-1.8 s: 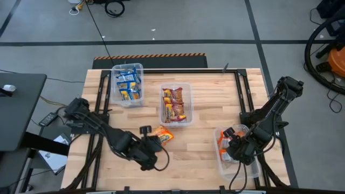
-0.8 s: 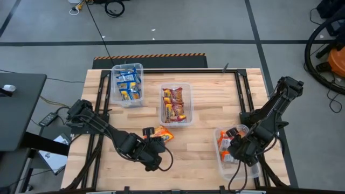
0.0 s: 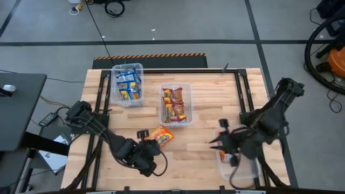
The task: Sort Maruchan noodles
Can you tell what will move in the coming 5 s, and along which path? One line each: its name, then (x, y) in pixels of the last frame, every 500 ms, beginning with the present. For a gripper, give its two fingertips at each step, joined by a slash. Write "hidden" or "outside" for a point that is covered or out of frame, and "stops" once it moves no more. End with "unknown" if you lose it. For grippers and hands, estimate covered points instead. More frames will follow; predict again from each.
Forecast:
orange noodle packet: (159, 138) (159, 138) (164, 138) (167, 139) (167, 139) (167, 139) (167, 138) (166, 138) (168, 146) (193, 149) (221, 154)
robot's left gripper: (154, 147)/(155, 152) (144, 147)/(145, 152) (143, 132)/(144, 137) (162, 146)/(161, 151) (157, 150)/(156, 155) (154, 149)/(153, 154) (154, 147)/(154, 151) (155, 145)/(155, 150) (156, 146)/(156, 151) (161, 148)/(161, 153) (168, 145)/(168, 149)
robot's right gripper: (212, 148)/(211, 143) (182, 157)/(181, 152) (178, 164)/(178, 159) (179, 159)/(178, 154) (169, 157)/(167, 153) (169, 155)/(167, 151) (170, 149)/(168, 145) (168, 146)/(167, 144) (168, 149)/(168, 149) (190, 149)/(190, 149) (236, 157)/(236, 157)

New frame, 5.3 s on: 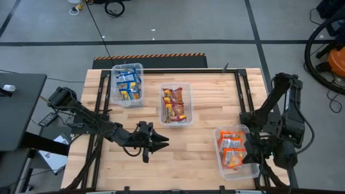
orange noodle packet: (238, 159) (234, 164) stops
robot's left gripper: (170, 140)/(169, 145) (170, 140)/(169, 145) (170, 138)/(170, 143) (168, 124)/(169, 128) (170, 111)/(171, 115) (157, 114)/(158, 118) (154, 107)/(154, 110) (143, 99)/(143, 101) (137, 96)/(138, 99) (131, 105)/(131, 107) (134, 110)/(134, 112)
robot's right gripper: (244, 163)/(244, 163) (238, 165)/(238, 165) (239, 159)/(239, 155) (233, 153)/(231, 147) (206, 122)/(206, 119) (191, 110)/(191, 107) (193, 101)/(193, 100) (195, 102)/(195, 100) (214, 102)/(214, 99) (222, 103)/(222, 101) (215, 109)/(215, 107)

